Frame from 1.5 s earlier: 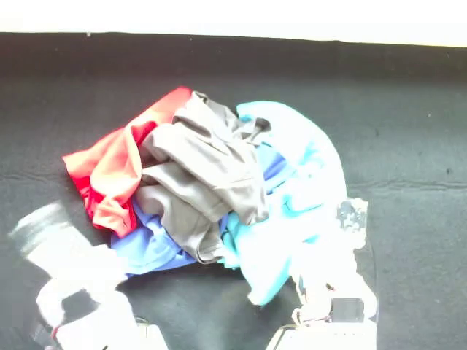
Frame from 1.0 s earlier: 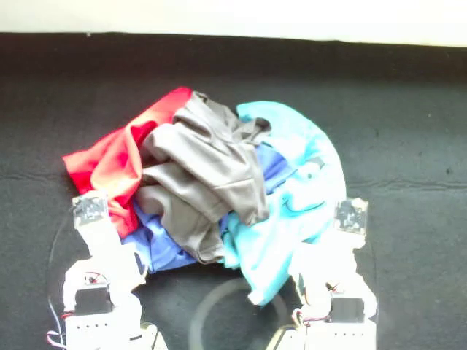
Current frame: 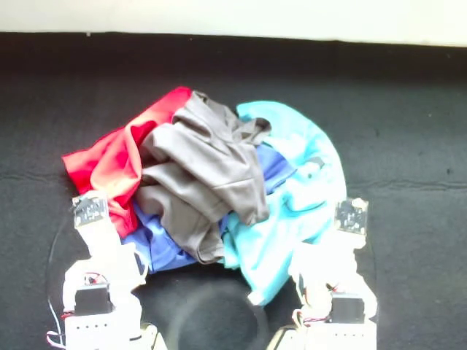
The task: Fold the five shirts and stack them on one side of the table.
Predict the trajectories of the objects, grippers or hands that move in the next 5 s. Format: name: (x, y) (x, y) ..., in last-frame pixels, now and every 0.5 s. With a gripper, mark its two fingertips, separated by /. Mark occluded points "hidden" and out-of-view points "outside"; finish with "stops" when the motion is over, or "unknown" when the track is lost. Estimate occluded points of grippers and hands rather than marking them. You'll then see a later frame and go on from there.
gray shirt: (202, 175) (202, 175) (202, 175) (202, 175) (202, 175) (203, 177) (190, 168) (69, 163) (29, 188) (26, 197) (26, 197)
red shirt: (125, 157) (125, 157) (125, 157) (125, 157) (125, 157) (127, 157) (123, 151) (114, 148) stops
left gripper: (110, 230)/(117, 229) (105, 223)/(113, 222) (99, 216)/(108, 215) (110, 210)/(131, 211) (131, 204)/(174, 209) (150, 206)/(177, 213) (127, 172)/(134, 174) (0, 146)/(0, 143) outside outside (80, 171)/(123, 170)

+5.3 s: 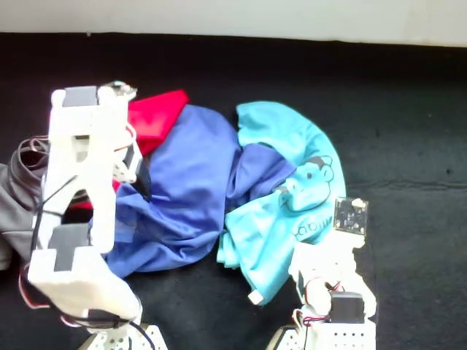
red shirt: (115, 147) (115, 145) (114, 143) (113, 138) (112, 136) (112, 136) (112, 136) (112, 134) (111, 132) (111, 132) (82, 132)
royal blue shirt: (182, 195) (165, 184) (147, 174) (73, 195) (40, 215) (36, 217) stops
left gripper: (108, 198)/(150, 201) (75, 179)/(101, 179) (42, 159)/(52, 157) outside outside outside (112, 129)/(147, 127) (71, 129)/(93, 126) (38, 132)/(50, 128) (73, 143)/(99, 139) outside

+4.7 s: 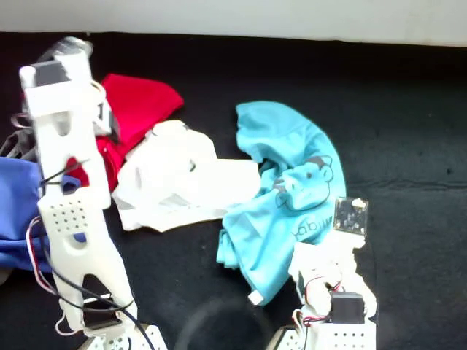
red shirt: (111, 132) (62, 132) (13, 133) (3, 140) (18, 123) (28, 110) stops
white shirt: (181, 181) (181, 181) (181, 181) (181, 181) (181, 181) (181, 181) (181, 181) (181, 181) (181, 181) (170, 171) (136, 165)
left gripper: (88, 147)/(118, 143) outside outside outside (42, 137)/(86, 131) (76, 148)/(110, 145) (132, 166)/(151, 168) (127, 162)/(136, 164) (127, 163)/(152, 165) (104, 144)/(120, 144) (85, 129)/(93, 128)

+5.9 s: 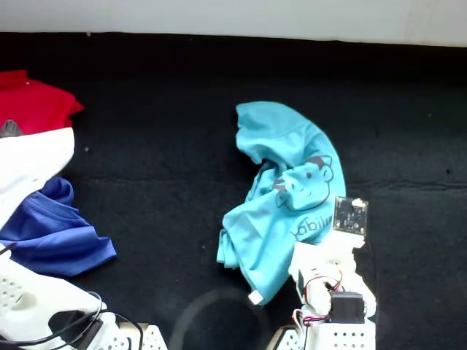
left gripper: outside outside outside outside (0, 170)/(0, 144) (0, 172)/(0, 146) outside outside outside outside (80, 199)/(109, 194)
right gripper: (323, 236)/(331, 237) (321, 236)/(328, 237) (317, 236)/(324, 236) (314, 228)/(321, 228) (317, 221)/(332, 215) (303, 235)/(329, 220) (264, 272)/(291, 252) (250, 291)/(269, 276) (268, 277)/(274, 272) (299, 239)/(305, 234) (346, 215)/(352, 210)

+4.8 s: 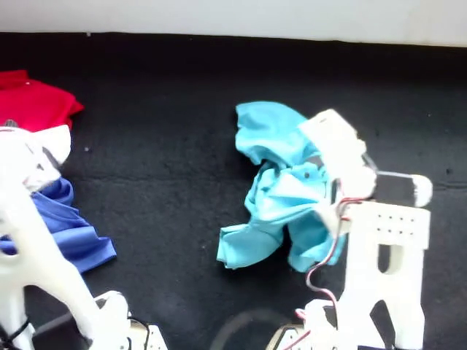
turquoise printed shirt: (288, 193) (300, 199) (304, 201) (307, 203) (309, 204) (309, 204) (310, 202) (306, 184) (286, 157) (259, 158) (239, 198)
left gripper: (20, 169)/(48, 152) (148, 233)/(178, 244) (192, 251)/(209, 270) (231, 266)/(238, 291) (249, 268)/(258, 293) (257, 272)/(265, 290) (255, 264)/(260, 269) (214, 174)/(220, 179) (139, 81)/(146, 87) (117, 76)/(124, 83) (136, 163)/(142, 167)
right gripper: (323, 214)/(330, 209) (372, 216)/(378, 211) (391, 228)/(397, 223) (407, 237)/(413, 233) (409, 240)/(415, 235) (407, 241)/(413, 237) (407, 241)/(413, 236) (403, 226)/(409, 221) (389, 175)/(396, 169) (361, 170)/(368, 164) (310, 221)/(321, 212)

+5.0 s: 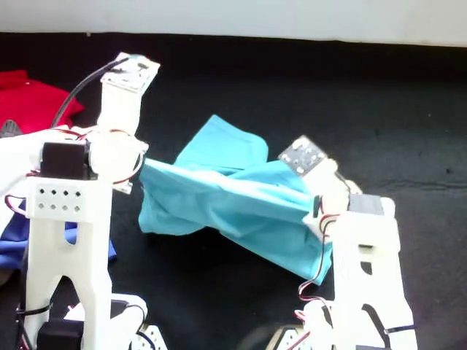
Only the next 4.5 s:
turquoise printed shirt: (239, 198) (239, 198) (225, 197) (219, 197) (219, 197) (219, 197) (215, 192) (212, 187) (209, 185) (213, 193)
left gripper: (136, 163)/(142, 167) (134, 163)/(140, 167) (97, 160)/(104, 163) (85, 159)/(92, 162) (89, 160)/(96, 162) (93, 161)/(100, 163) (91, 153)/(98, 156) (89, 146)/(96, 148) (90, 139)/(97, 142) (100, 140)/(107, 143)
right gripper: (310, 221)/(321, 212) (308, 237)/(340, 209) (303, 234)/(334, 210) (291, 238)/(321, 216) (274, 247)/(304, 225) (257, 257)/(286, 234) (267, 240)/(288, 224) (277, 224)/(291, 214) (284, 215)/(293, 209) (275, 237)/(296, 223)

